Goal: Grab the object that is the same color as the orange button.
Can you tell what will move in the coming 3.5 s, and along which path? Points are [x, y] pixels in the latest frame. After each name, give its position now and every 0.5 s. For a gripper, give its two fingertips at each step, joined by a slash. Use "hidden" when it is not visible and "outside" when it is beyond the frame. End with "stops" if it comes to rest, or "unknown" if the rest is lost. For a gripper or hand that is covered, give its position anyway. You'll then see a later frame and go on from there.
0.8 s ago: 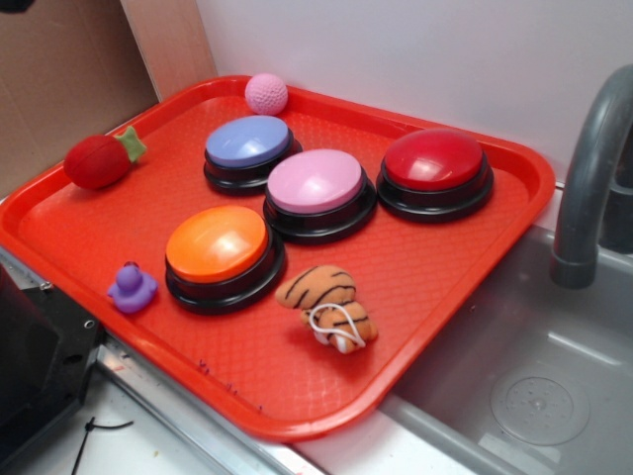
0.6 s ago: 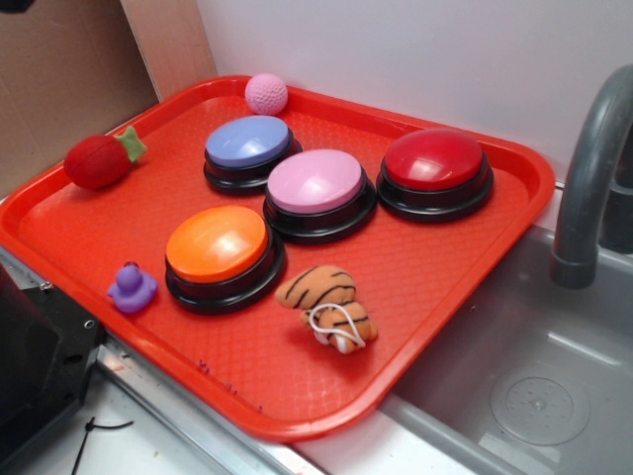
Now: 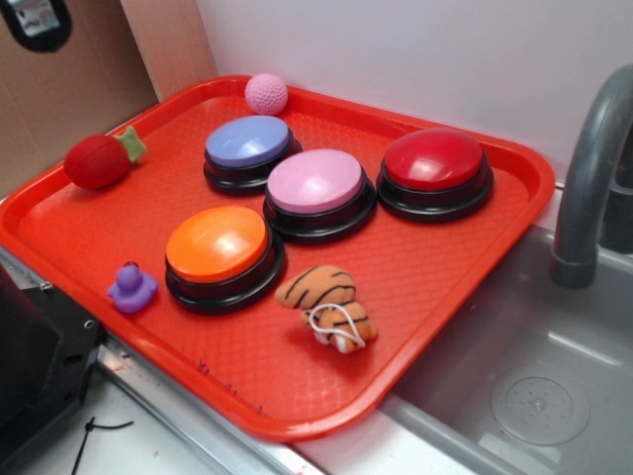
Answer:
orange striped plush tiger: [328, 306] [328, 306] [328, 306] [328, 306] [328, 306] [320, 283] [247, 182] [148, 88]
robot's right gripper: [46, 16]/[58, 50] [198, 62]/[159, 123] [282, 157]/[210, 229] [337, 262]/[263, 327] [358, 298]/[293, 359] [343, 301]/[303, 344] [252, 195]/[242, 238] [132, 110]/[150, 133]

